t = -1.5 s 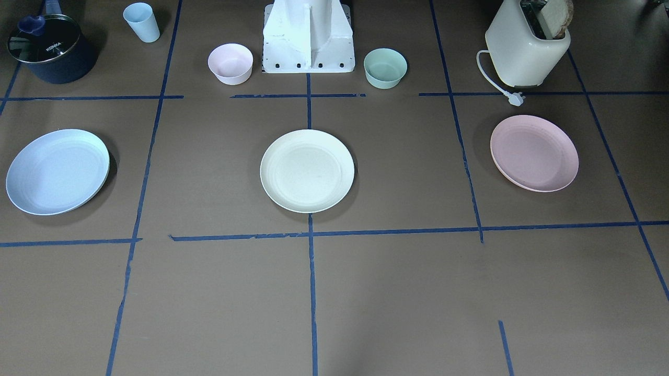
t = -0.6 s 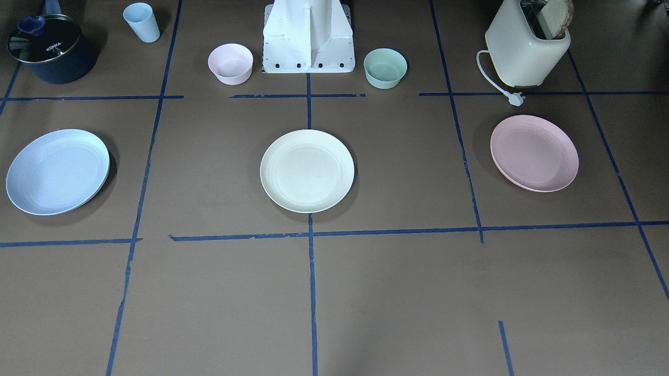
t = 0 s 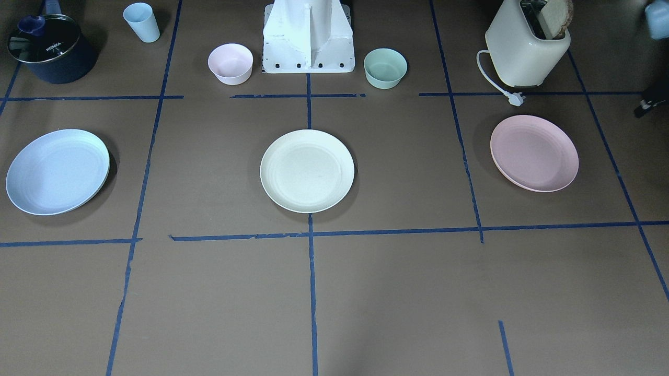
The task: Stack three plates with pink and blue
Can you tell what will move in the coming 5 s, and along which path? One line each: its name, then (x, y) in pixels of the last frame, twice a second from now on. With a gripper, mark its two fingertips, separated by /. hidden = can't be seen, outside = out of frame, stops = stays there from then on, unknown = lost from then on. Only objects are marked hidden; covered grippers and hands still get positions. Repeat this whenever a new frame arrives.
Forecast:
pink plate: (534, 154) (534, 154) (534, 154) (516, 156) (478, 161) (422, 162) (365, 162) (311, 163) (308, 167) stops
robot's left gripper: outside/(637, 115) (605, 152)/(576, 152) (579, 158)/(554, 158) (556, 154)/(554, 154) (517, 154)/(515, 154) (422, 160)/(420, 160) (359, 153)/(357, 153) (354, 152)/(349, 152) (400, 156)/(369, 157) (543, 163)/(509, 156) outside/(641, 126)

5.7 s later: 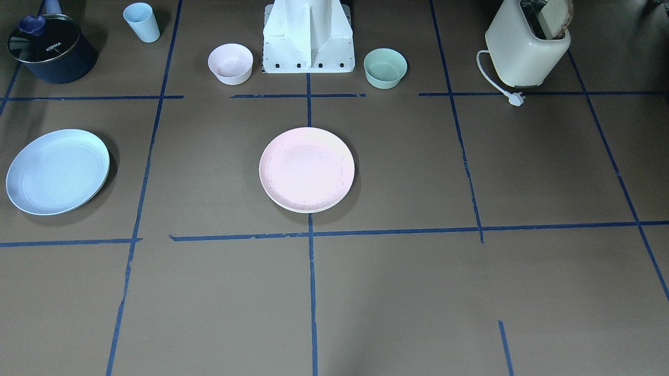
light blue plate: (57, 171) (57, 171) (66, 172) (93, 172) (120, 173) (161, 171) (241, 160) (317, 151) (314, 158) (311, 162) (308, 167)
robot's right gripper: outside (27, 177)/outside (34, 180)/(13, 183) (31, 186)/(28, 186) (56, 181)/(55, 181) (148, 182)/(147, 182) (251, 157)/(250, 157) (277, 151)/(275, 151) (268, 159)/(266, 159) (268, 161)/(261, 161) (245, 175)/(210, 177)

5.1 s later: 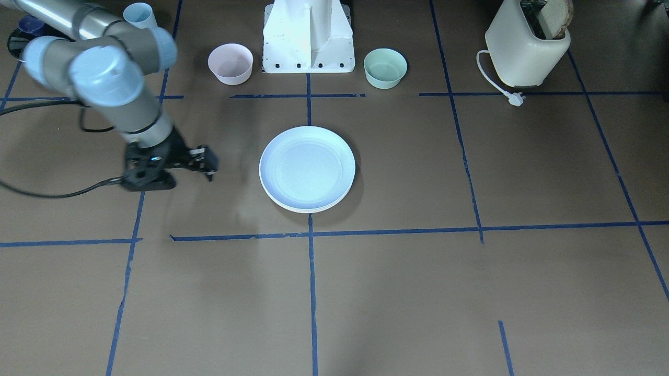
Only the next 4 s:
robot's right gripper: (216, 184)/(178, 188) (49, 200)/(0, 212) outside outside outside outside stops

